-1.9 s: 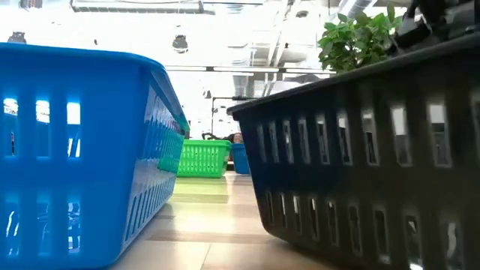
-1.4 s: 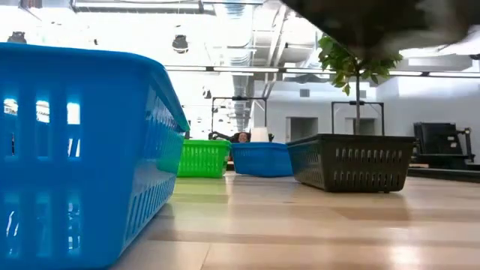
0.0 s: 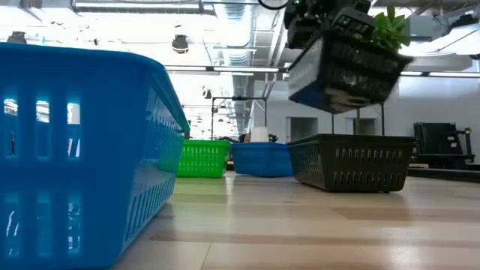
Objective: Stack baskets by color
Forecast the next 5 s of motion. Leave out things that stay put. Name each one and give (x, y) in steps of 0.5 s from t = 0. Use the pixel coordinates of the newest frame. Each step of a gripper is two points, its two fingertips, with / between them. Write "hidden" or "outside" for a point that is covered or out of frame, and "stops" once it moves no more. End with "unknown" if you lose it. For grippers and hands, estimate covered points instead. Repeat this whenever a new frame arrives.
black plastic basket: (348, 72) (359, 103) (347, 99) (353, 135) (356, 151) (356, 153) stops
blue plastic basket: (79, 154) (79, 154) (79, 154) (79, 154) (79, 154) (79, 154) (79, 154) (79, 154) (81, 154) (95, 156) (113, 73)
robot's left gripper: outside outside outside outside outside (141, 2)/outside (102, 26)/outside (101, 40)/(106, 11) (110, 42)/(120, 17) (112, 41)/(122, 15) (117, 12)/outside
robot's right gripper: (314, 97)/(313, 98) (321, 113)/(319, 115) (313, 113)/(312, 114) (314, 119)/(311, 121) (327, 143)/(322, 146) (310, 85)/(306, 98) (235, 32)/(241, 58) (131, 64)/(148, 89) (141, 137)/(156, 150) (179, 165)/(181, 166) (191, 121)/(191, 122)

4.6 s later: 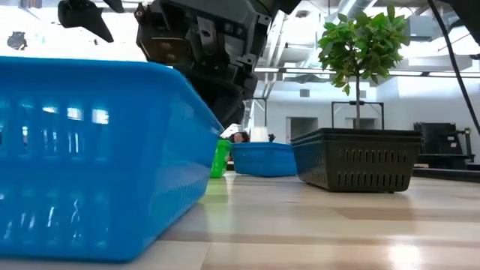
blue plastic basket: (97, 156) (116, 52) (198, 46) (231, 69) (255, 86) (244, 79) (250, 82) (265, 92) (268, 108) (274, 130) (272, 150)
robot's left gripper: (112, 41)/(122, 15) (121, 0)/outside outside outside outside (167, 4)/outside (168, 3)/outside (166, 6)/outside (168, 13)/outside (169, 17)/outside (169, 17)/outside
robot's right gripper: (178, 164)/(178, 165) (192, 101)/(193, 102) (224, 63)/(224, 63) (259, 90)/(259, 90) (273, 98)/(273, 98) (258, 83)/(259, 84) (274, 114)/(274, 114) (285, 103)/(285, 104) (283, 120)/(284, 121) (293, 138)/(294, 139) (290, 144)/(294, 146)

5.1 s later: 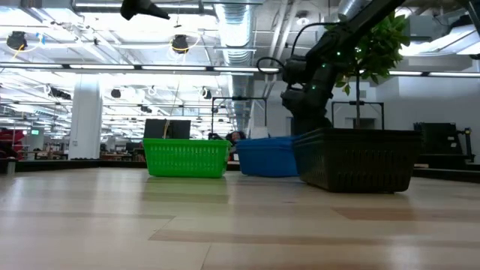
green plastic basket: hidden hidden hidden hidden hidden hidden (2, 139) (26, 146) (67, 157) (75, 159) (75, 159)
robot's left gripper: (168, 18)/outside (149, 35)/(160, 14) (107, 37)/(113, 10) (52, 72)/(50, 43) outside outside outside (111, 143)/(120, 137) (191, 85)/(201, 68) (126, 5)/outside outside
robot's right gripper: (290, 144)/(294, 147) (277, 109)/(286, 116) (264, 37)/(273, 52) outside/(289, 4) outside outside outside outside outside (214, 25)/(240, 55) (139, 99)/(171, 121)

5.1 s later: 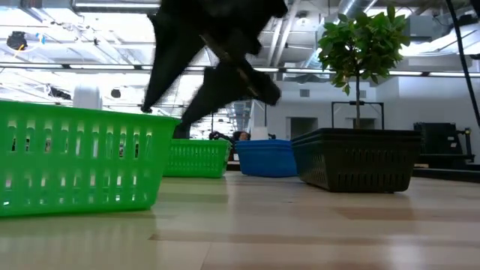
green plastic basket: (75, 159) (97, 161) (176, 62) (180, 91) (186, 125) (191, 147) (192, 153) stops
robot's left gripper: outside outside outside outside outside outside outside outside outside outside (81, 33)/outside
robot's right gripper: (142, 112)/(175, 131) (166, 150)/(174, 154) (211, 74)/(212, 74) (222, 97)/(223, 98) (221, 126)/(223, 127) (219, 127)/(231, 133) (233, 52)/(251, 67) outside outside/(361, 16) outside/(384, 1) (383, 54)/(371, 71)

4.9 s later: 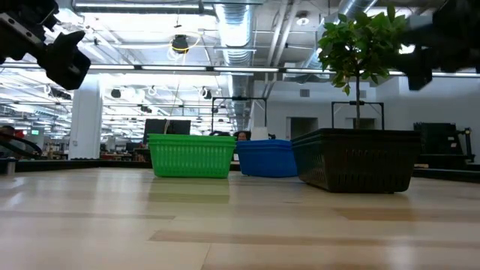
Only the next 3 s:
robot's left gripper: (80, 34)/outside (77, 33)/outside (69, 34)/outside stops
robot's right gripper: (386, 37)/(372, 58) (382, 84)/(373, 98) (383, 87)/(374, 101) stops

